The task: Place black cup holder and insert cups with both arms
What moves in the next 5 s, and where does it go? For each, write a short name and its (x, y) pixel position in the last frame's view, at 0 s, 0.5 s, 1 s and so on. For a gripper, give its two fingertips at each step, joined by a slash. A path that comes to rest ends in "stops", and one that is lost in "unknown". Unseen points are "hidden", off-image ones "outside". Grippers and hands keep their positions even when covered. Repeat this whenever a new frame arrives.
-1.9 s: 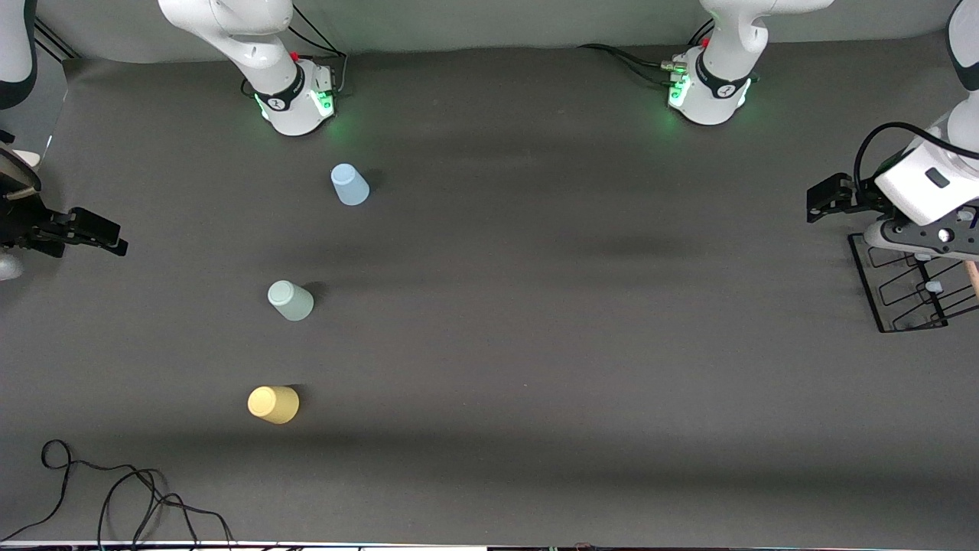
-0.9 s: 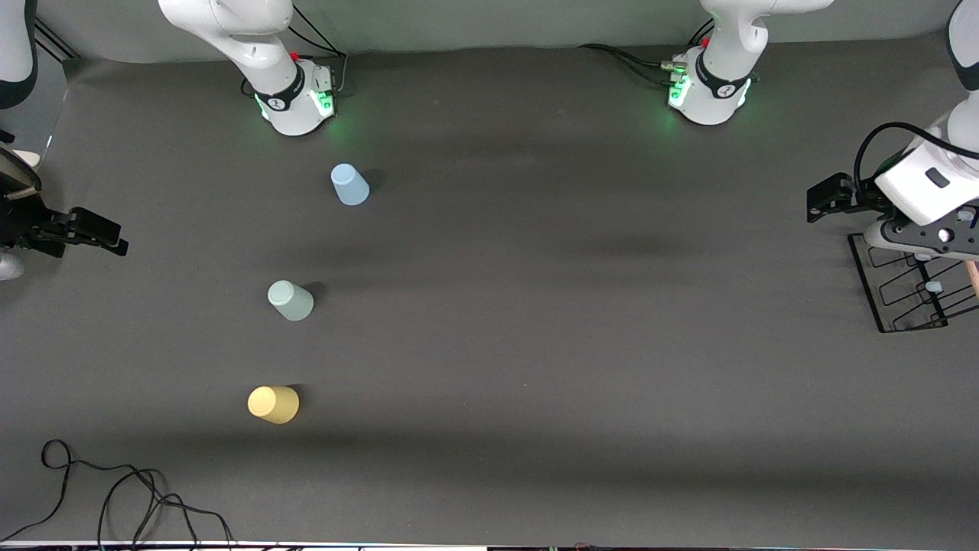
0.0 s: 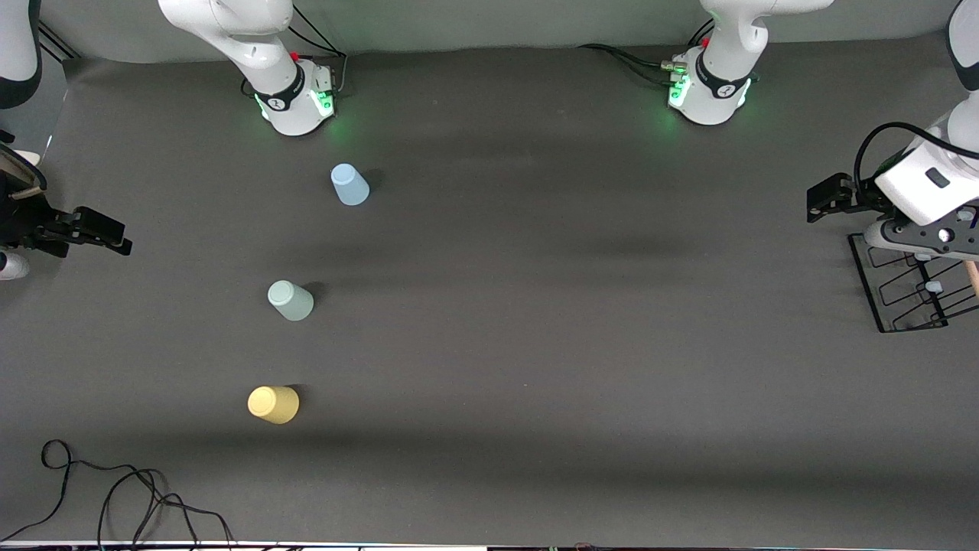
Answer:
robot's left gripper: (811, 217)/(875, 225) (811, 217)/(875, 225) (811, 217)/(875, 225) (826, 214)/(890, 220) (933, 199)/outside (968, 225)/outside (953, 240)/outside (942, 245)/(975, 245) (956, 247)/(963, 247) stops

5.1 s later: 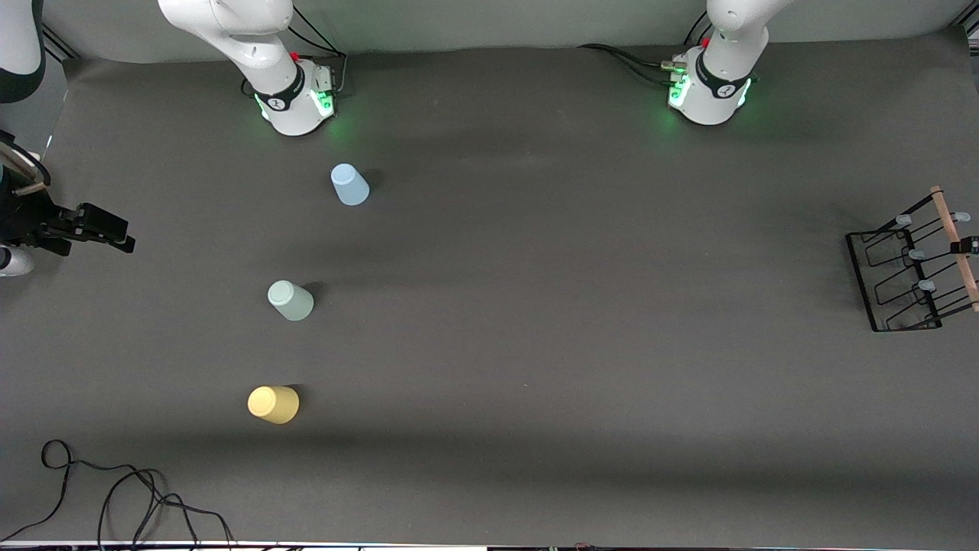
black wire cup holder with wooden handle: (915, 266) (893, 267) (815, 304) (687, 330) (599, 316) (537, 306) (522, 299) stops
robot's left gripper: (954, 245)/(961, 245) (948, 240)/(957, 240) (850, 290)/(858, 290) (705, 308)/(713, 307) (597, 286)/(604, 284) (534, 273)/(542, 272) (504, 288)/(525, 286) (581, 251)/(637, 245) (786, 223)/(852, 226) (862, 213)/(924, 221) (830, 189)/(892, 194)
robot's right gripper: (72, 250)/(130, 247) (72, 250)/(131, 247) (73, 250)/(131, 247) (73, 250)/(131, 247) (79, 248)/(136, 246) (152, 223)/(207, 221) (169, 240)/(220, 239) (221, 279)/(264, 278) (255, 299)/(294, 299) (265, 296)/(303, 295) (275, 295)/(301, 295)

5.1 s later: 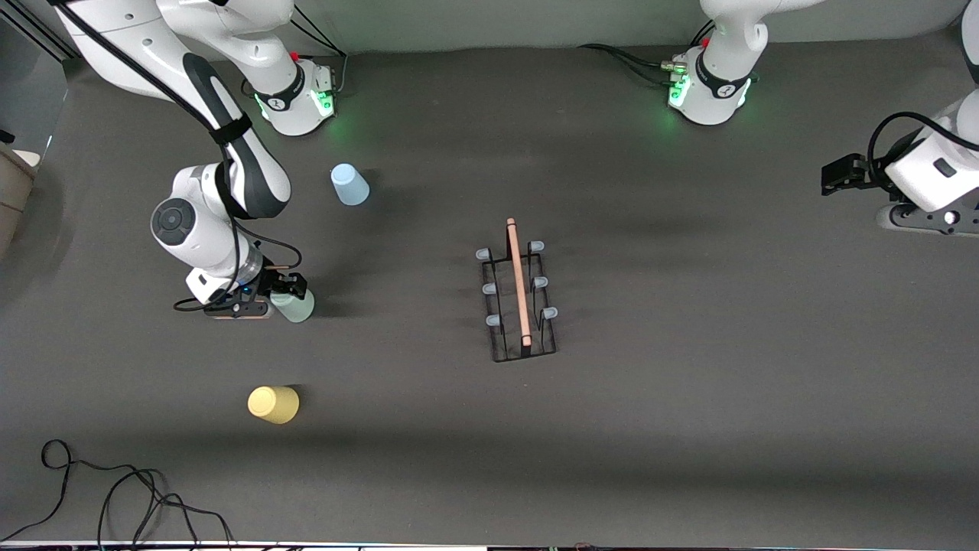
pale green cup: (291, 300) (258, 284) (369, 266) (478, 252) (485, 261) stops
robot's right gripper: (274, 296)/(300, 296) (234, 277)/(266, 277) (350, 252)/(384, 257) (464, 236)/(495, 245) (469, 247)/(500, 256) (474, 254)/(503, 262) (459, 254)/(502, 268) (371, 276)/(421, 288) (228, 345)/(278, 347) (231, 397)/(277, 394) (239, 406)/(282, 403)

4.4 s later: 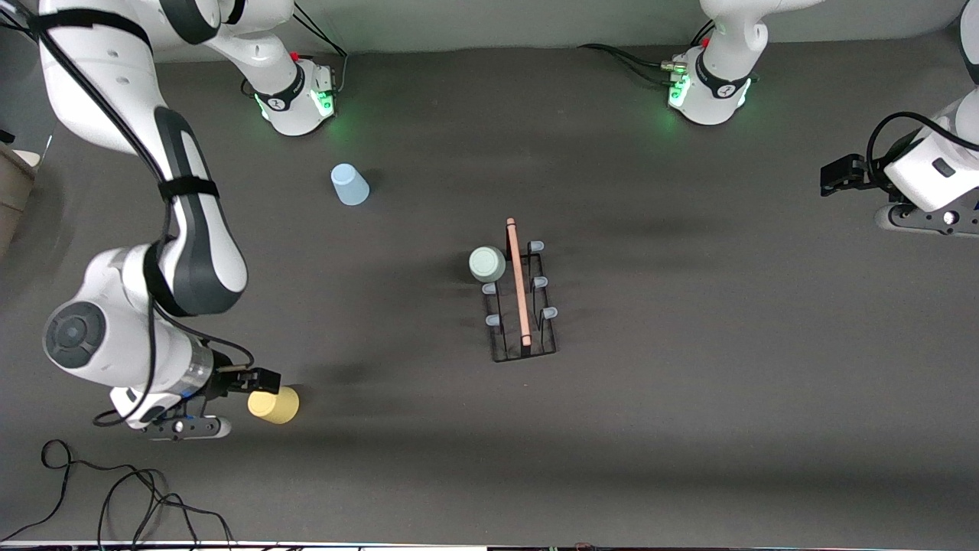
yellow cup: (274, 404) (274, 404) (274, 404) (259, 389) (310, 355) (421, 312) (482, 301) (491, 317) (494, 326) stops
robot's right gripper: (228, 391)/(275, 389) (238, 407)/(281, 404) (248, 403)/(283, 401) (241, 398)/(271, 395) (268, 352)/(303, 349) (405, 298)/(439, 304) (463, 289)/(495, 298) (473, 305)/(504, 313) (475, 314)/(507, 323) (456, 301)/(502, 315) (367, 237)/(425, 246)

